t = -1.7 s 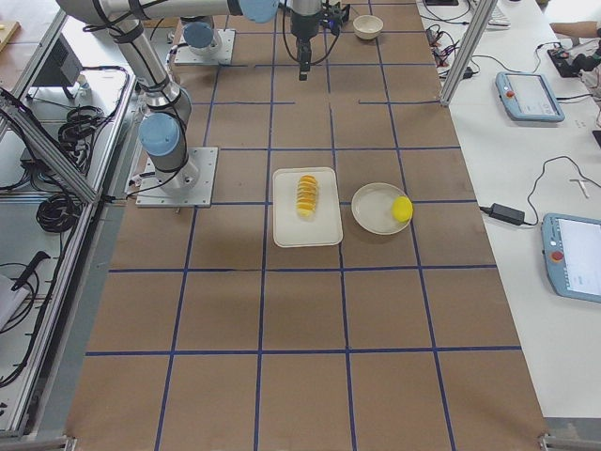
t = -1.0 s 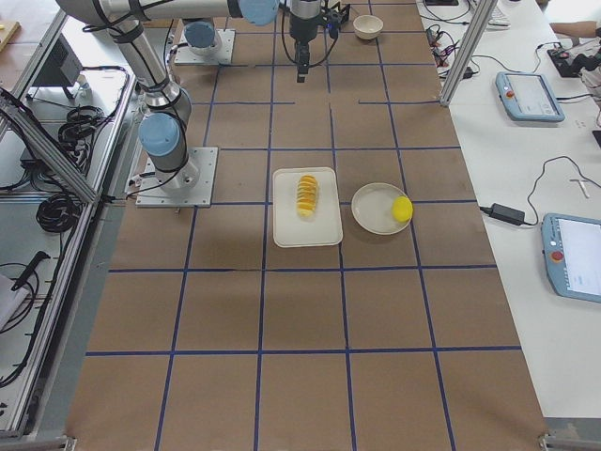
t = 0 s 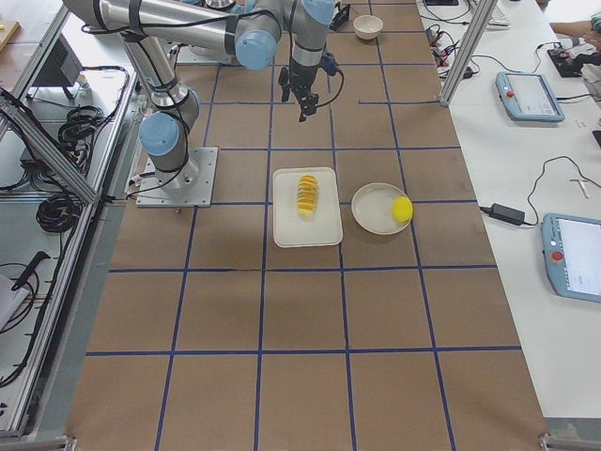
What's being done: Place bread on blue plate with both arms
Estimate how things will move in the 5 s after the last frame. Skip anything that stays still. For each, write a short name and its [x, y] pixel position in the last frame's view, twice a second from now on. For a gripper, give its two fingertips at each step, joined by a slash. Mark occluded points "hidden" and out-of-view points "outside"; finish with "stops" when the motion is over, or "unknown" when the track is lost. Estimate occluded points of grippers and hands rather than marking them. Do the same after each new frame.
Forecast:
ridged yellow bread: [307, 195] [307, 195] [307, 195] [307, 195] [307, 195] [307, 195] [307, 196] [306, 197] [305, 197] [308, 176] [312, 153]
robot's right gripper: [286, 102]/[301, 121] [281, 122]/[299, 140] [285, 134]/[307, 148] [291, 156]/[314, 170] [296, 169]/[319, 181] [298, 177]/[321, 188] [299, 182]/[322, 192] [294, 183]/[317, 192] [297, 186]/[313, 192] [307, 188]/[310, 190] [318, 169]/[320, 170]

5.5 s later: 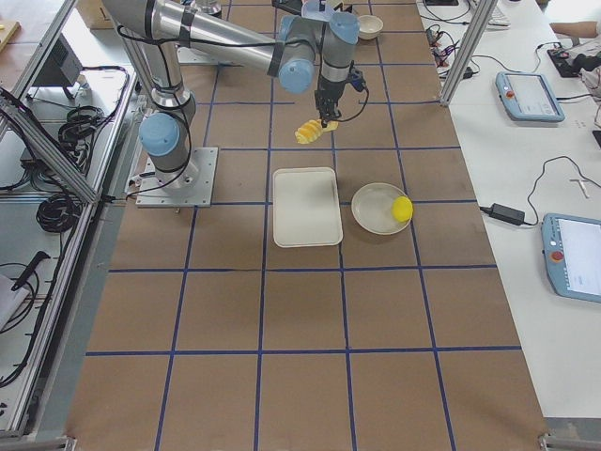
ridged yellow bread: [316, 131] [313, 118] [311, 105] [310, 92] [319, 85] stops
blue plate: [319, 11] [324, 35] [329, 58] [333, 79] [333, 83] stops
robot's left gripper: [322, 13]/[322, 13] [334, 47]/[335, 47] [330, 60]/[334, 62] [331, 42]/[339, 46] [327, 25]/[333, 31] [321, 1]/[328, 11] outside outside outside stops
robot's right gripper: [322, 126]/[323, 128] [311, 107]/[312, 109] [309, 100]/[310, 102] [318, 90]/[318, 92] [330, 80]/[330, 81] [330, 79]/[331, 80] [328, 78]/[328, 80] [328, 78]/[329, 81] [330, 70]/[330, 83] [333, 65]/[334, 79] [342, 54]/[348, 68]

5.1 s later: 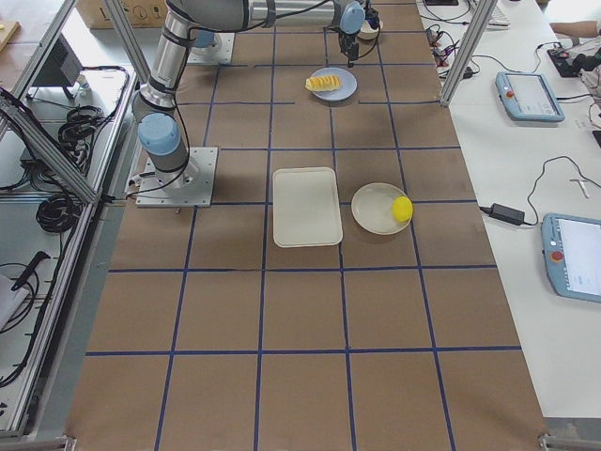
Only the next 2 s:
robot's right gripper: [344, 54]/[350, 68] [347, 58]/[351, 74] [337, 59]/[338, 75] [342, 53]/[343, 70] [336, 52]/[337, 69]

